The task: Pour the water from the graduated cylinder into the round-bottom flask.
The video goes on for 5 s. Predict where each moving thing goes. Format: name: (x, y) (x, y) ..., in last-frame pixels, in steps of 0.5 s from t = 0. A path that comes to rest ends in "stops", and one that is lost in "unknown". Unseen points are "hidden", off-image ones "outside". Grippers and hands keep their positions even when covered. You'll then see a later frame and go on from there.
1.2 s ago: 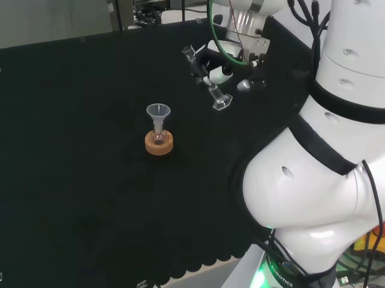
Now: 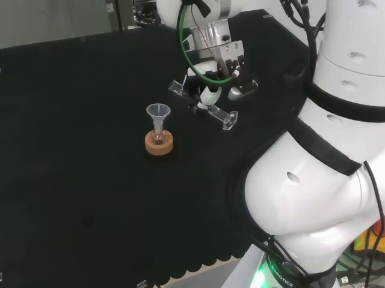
robot's hand: (199, 109) (200, 113) (200, 114) (201, 117) (201, 114) stops

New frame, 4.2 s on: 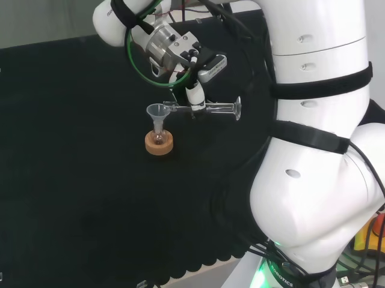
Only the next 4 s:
robot's hand: (203, 113) (200, 113) (200, 112) (197, 111) (195, 111) (197, 110) (196, 110) (196, 109) (200, 108)

